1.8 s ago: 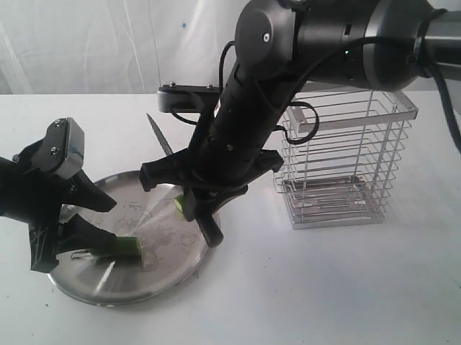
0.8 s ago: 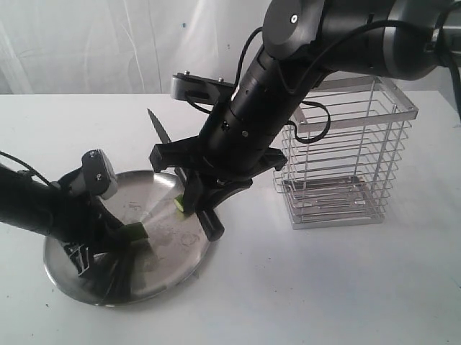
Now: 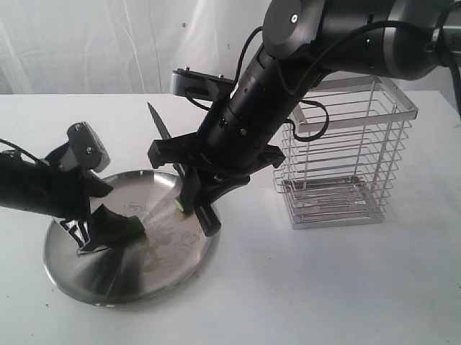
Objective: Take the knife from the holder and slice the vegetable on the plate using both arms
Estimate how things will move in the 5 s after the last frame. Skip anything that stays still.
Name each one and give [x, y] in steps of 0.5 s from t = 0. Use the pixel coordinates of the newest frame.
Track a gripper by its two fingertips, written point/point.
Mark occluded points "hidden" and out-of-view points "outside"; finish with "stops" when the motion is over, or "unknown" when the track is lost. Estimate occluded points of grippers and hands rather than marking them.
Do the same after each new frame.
black knife: [181, 171] [150, 224] [153, 255] [147, 255] [146, 255] [147, 257] [147, 257] [148, 258] [146, 266] stops
robot's left gripper: [111, 192]/[132, 222] [41, 139]/[44, 139] [102, 174]/[104, 174] [110, 177]/[112, 176] [134, 179]/[135, 178] [140, 195]/[141, 194] [144, 200]/[145, 199] [132, 216]/[134, 215] [130, 220]/[132, 219] [138, 210]/[139, 209] [131, 215]/[132, 214]
robot's right gripper: [182, 204]/[195, 203] [152, 258]/[166, 255] [149, 288]/[164, 285] [141, 290]/[156, 288] [141, 289]/[155, 287] [142, 291]/[156, 289] [142, 291]/[156, 290] [142, 292]/[156, 290] [147, 299]/[161, 296] stops

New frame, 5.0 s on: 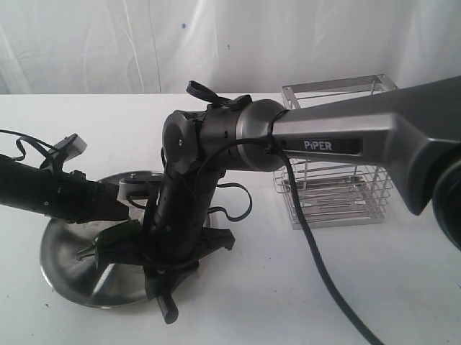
black knife: [147, 263] [150, 264] [151, 263] [151, 262] [152, 268] [152, 274] [153, 278] [157, 284] [162, 294] stops
green cucumber with stem: [118, 235] [122, 233] [124, 232] [124, 232] [122, 237] [122, 241] stops
robot's left gripper: [131, 215]/[132, 214] [139, 212]/[141, 212] [143, 204]/[145, 204] [144, 204]/[145, 204] [147, 215]/[148, 214] [146, 219]/[148, 218] [141, 214]/[143, 213] [132, 229]/[134, 228] [132, 229]/[133, 228] [132, 228]/[133, 227] [123, 212]/[125, 211]
robot's right gripper: [147, 295]/[161, 293] [148, 297]/[162, 294] [149, 296]/[164, 293] [149, 296]/[163, 293] [151, 297]/[165, 294] [154, 315]/[168, 311] [156, 315]/[170, 311] [156, 316]/[170, 312] [169, 334]/[183, 329] [170, 335]/[184, 330] [171, 337]/[186, 331]

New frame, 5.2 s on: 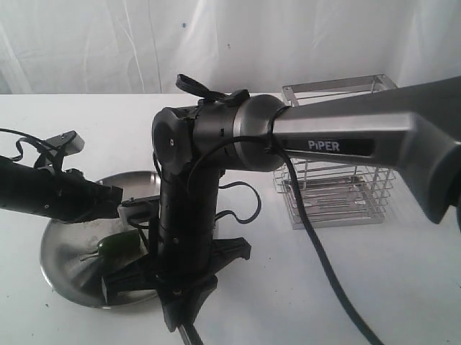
black knife: [166, 290] [160, 280] [140, 254] [116, 213] [115, 186] [118, 165] [70, 217] [67, 219] [79, 218] [84, 216] [79, 226]
cucumber slice: hidden hidden hidden [153, 251] [153, 248] [153, 247] [153, 247] [153, 248] [162, 239] [167, 235] [167, 235]
robot's left gripper: [125, 212]/[127, 211] [110, 193]/[112, 192] [59, 139]/[61, 138] outside outside outside outside outside stops
robot's right gripper: [169, 331]/[184, 325] [169, 326]/[183, 319] [149, 300]/[163, 294] [118, 257]/[132, 255] [134, 208]/[147, 208] [112, 200]/[123, 203] [48, 256]/[60, 260] [48, 247]/[60, 251] [66, 254]/[78, 257] [69, 250]/[81, 252] [67, 252]/[86, 256]

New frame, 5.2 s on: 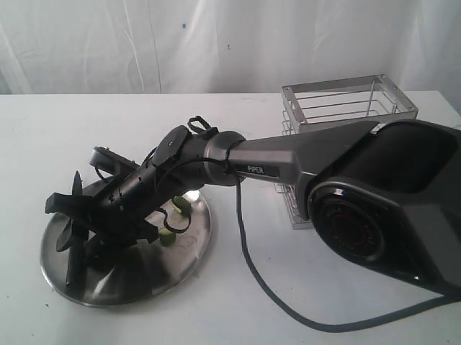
robot's right gripper: [60, 249]/[87, 255] [88, 168]/[112, 176] outside [359, 21]/[359, 21] outside outside outside outside outside stops

